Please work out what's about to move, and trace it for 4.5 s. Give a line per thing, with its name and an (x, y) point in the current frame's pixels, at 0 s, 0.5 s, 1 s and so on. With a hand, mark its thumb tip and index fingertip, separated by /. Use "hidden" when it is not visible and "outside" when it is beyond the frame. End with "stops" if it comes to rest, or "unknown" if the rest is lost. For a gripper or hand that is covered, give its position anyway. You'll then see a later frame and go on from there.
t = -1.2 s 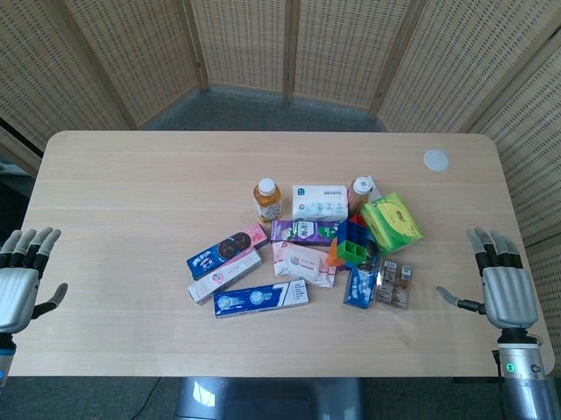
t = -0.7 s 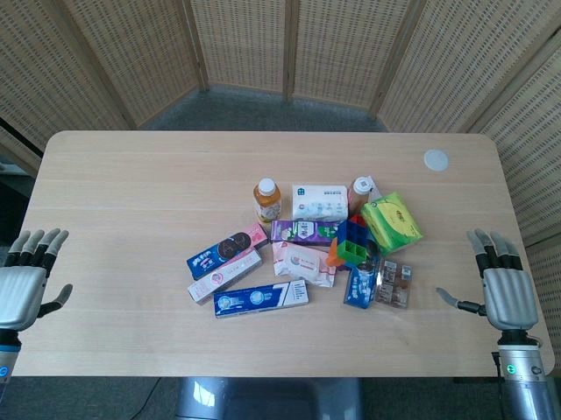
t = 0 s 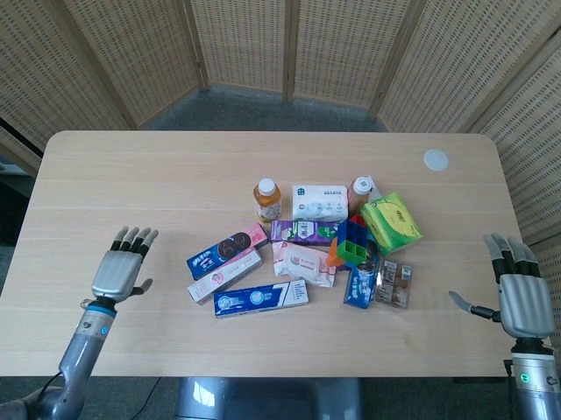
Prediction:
blue and pink Oreo box: (227, 251) (227, 251) (233, 250) (237, 249) (234, 245) (229, 237) (227, 237) (227, 237) (228, 237) (223, 231)
white and pink box: (225, 276) (225, 276) (233, 277) (239, 278) stops
blue and white toothpaste box: (261, 298) (261, 298) (264, 304) (266, 309) stops
left robot hand: (150, 280)/(156, 231) (184, 275)/(192, 228) (204, 282)/(214, 235) (215, 288)/(226, 240) (210, 279)/(217, 229) (183, 256)/(182, 205) (175, 252)/(170, 202) (200, 261)/(200, 212) (213, 260)/(216, 218) (211, 255)/(213, 220)
right robot hand: (450, 292)/(486, 236) (457, 293)/(496, 237) (464, 295)/(504, 239) (468, 296)/(509, 241) (466, 296)/(507, 241) (461, 296)/(500, 241) (459, 297)/(497, 241) (464, 300)/(503, 245) (469, 301)/(511, 246) (469, 299)/(512, 246)

